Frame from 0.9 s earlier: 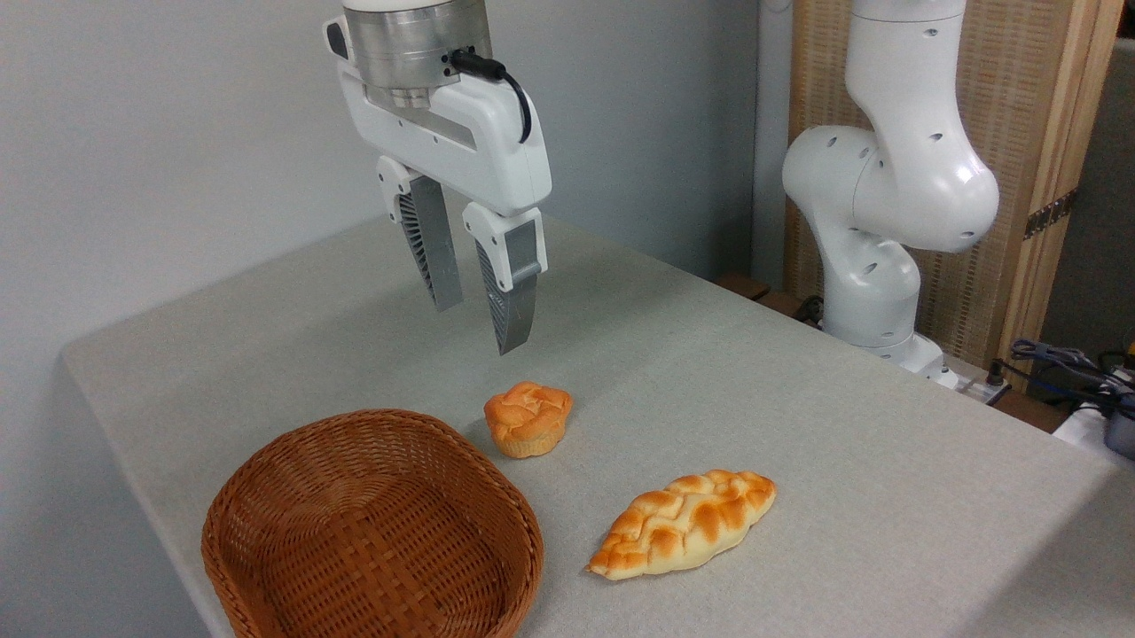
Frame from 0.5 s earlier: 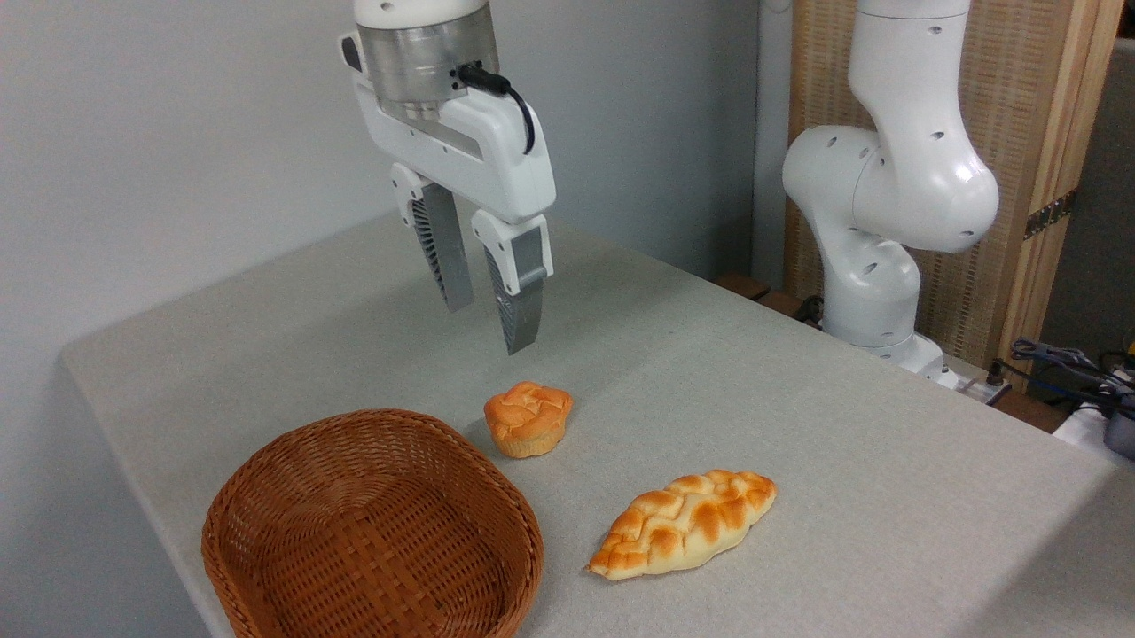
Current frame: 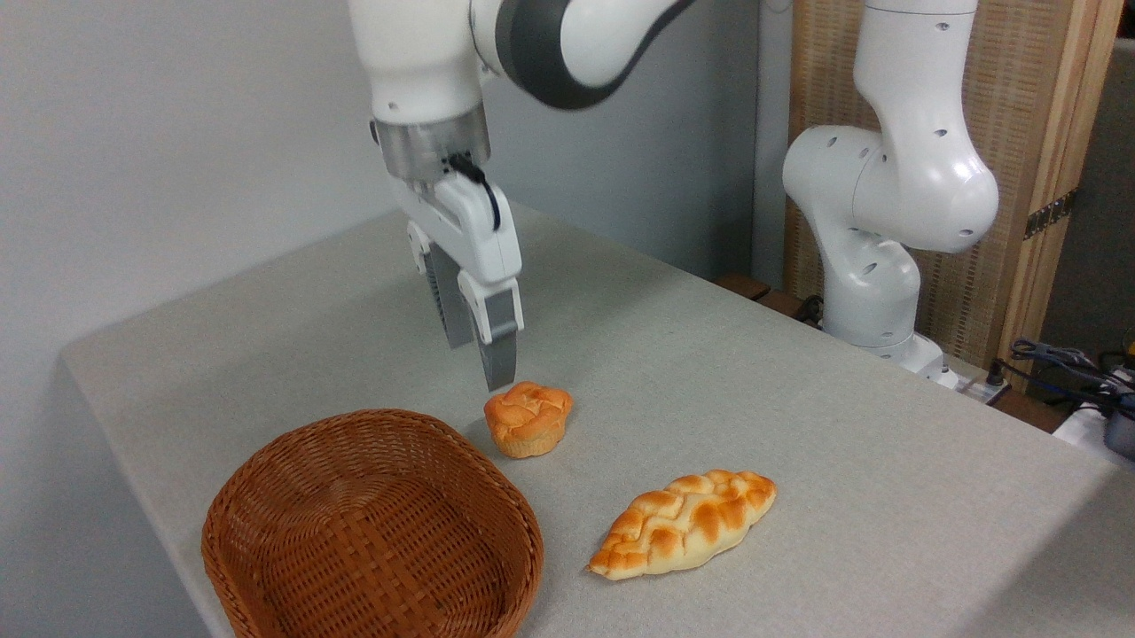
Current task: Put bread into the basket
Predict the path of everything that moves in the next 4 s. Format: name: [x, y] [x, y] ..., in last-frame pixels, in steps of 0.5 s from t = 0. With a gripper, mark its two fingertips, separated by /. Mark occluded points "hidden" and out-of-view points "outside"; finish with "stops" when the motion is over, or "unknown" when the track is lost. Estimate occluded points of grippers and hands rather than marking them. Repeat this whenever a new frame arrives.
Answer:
small round bread bun: [528, 418] [528, 418] [533, 421] [540, 420] [513, 403] [425, 411] [364, 466] [366, 492] [367, 517]
robot gripper: [459, 344]/[500, 385] [513, 395]/[541, 432] [519, 403]/[541, 431] [527, 403]/[542, 421] [502, 383]/[511, 395] [416, 387]/[424, 400] [358, 422]/[370, 442] [361, 396]/[387, 429] [364, 370]/[404, 416]

